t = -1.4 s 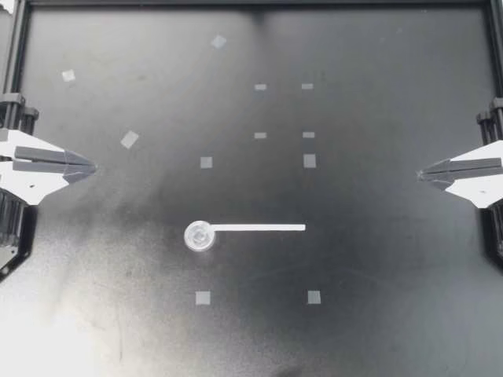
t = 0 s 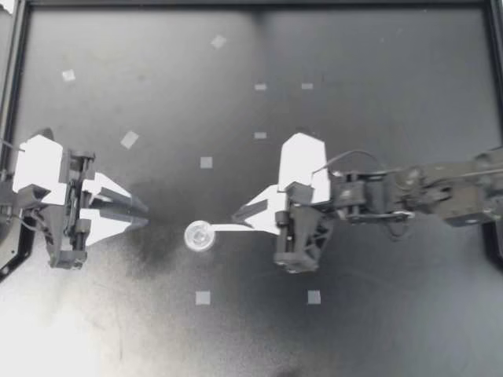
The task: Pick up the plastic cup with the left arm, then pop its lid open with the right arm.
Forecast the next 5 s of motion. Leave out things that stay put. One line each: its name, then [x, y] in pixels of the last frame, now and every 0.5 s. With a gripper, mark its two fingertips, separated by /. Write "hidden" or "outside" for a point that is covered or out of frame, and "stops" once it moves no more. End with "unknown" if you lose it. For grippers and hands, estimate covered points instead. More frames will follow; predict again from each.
clear plastic cup: [200, 236] [200, 236] [200, 236] [200, 236] [200, 236] [203, 236] [203, 236] [202, 234] [198, 235] [206, 226] [225, 215]
clear round plastic lid: [200, 236] [200, 236] [200, 236] [200, 236] [200, 236] [204, 236] [206, 235] [207, 234] [205, 234] [212, 225] [230, 214]
robot's left gripper: [141, 202]/[140, 223] [152, 209]/[151, 240] [172, 214]/[172, 252] [181, 216]/[181, 256] [192, 217]/[192, 257] [195, 217]/[195, 257] [198, 217]/[198, 257] [201, 220]/[201, 254] [195, 225]/[196, 247] [204, 219]/[203, 237] [229, 202]/[228, 223]
robot's right gripper: [239, 214]/[239, 214] [219, 222]/[219, 222] [214, 228]/[214, 228] [209, 230]/[209, 230] [209, 230]/[209, 230] [215, 233]/[215, 233] [218, 234]/[218, 234] [218, 234]/[218, 234] [218, 234]/[218, 234] [248, 222]/[248, 222] [265, 224]/[266, 213]

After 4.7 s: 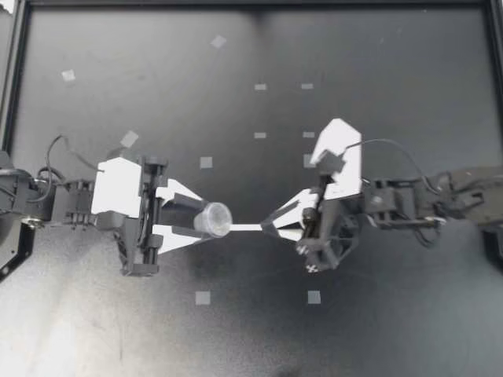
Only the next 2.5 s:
clear plastic cup: [213, 220] [233, 212] [229, 210] [223, 207] [215, 203] [214, 203]
clear round plastic lid: [219, 219] [237, 211] [221, 205] [204, 201] [187, 198] [183, 197]
robot's left gripper: [212, 210]/[211, 230] [231, 201]/[230, 222] [231, 200]/[230, 221] [229, 201]/[229, 222] [219, 196]/[219, 217] [219, 196]/[219, 217]
robot's right gripper: [267, 223]/[269, 219] [260, 222]/[258, 214] [263, 213]/[254, 205] [299, 191]/[274, 169] [303, 218]/[296, 158] [299, 218]/[293, 160]

